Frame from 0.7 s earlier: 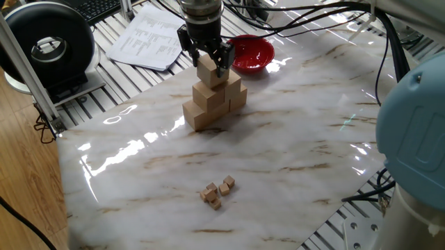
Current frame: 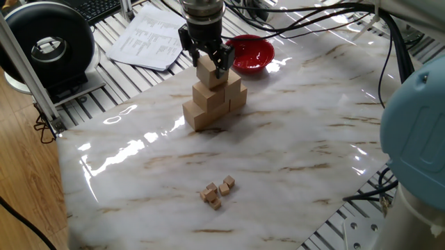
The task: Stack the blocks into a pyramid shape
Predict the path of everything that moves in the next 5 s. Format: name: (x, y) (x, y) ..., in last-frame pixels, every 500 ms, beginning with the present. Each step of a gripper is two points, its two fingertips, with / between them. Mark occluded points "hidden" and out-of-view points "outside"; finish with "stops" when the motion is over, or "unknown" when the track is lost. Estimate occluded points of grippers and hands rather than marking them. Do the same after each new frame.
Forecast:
gripper: (208, 73)/(208, 73) (209, 73)/(209, 73) (205, 72)/(205, 72) (209, 73)/(208, 72) (212, 75)/(212, 75) (213, 75)/(212, 75) (215, 77)/(210, 74) (220, 80)/(207, 73) (225, 81)/(202, 69) (229, 78)/(201, 64) (230, 76)/(202, 63)

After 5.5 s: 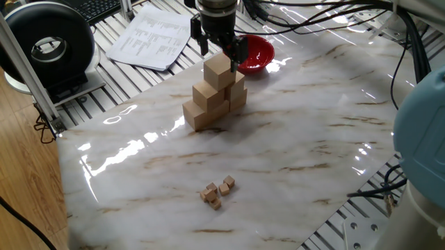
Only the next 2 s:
gripper: (232, 71)/(205, 56) (228, 62)/(202, 47) (215, 57)/(192, 40) (185, 51)/(175, 37) (170, 36)/(170, 36)

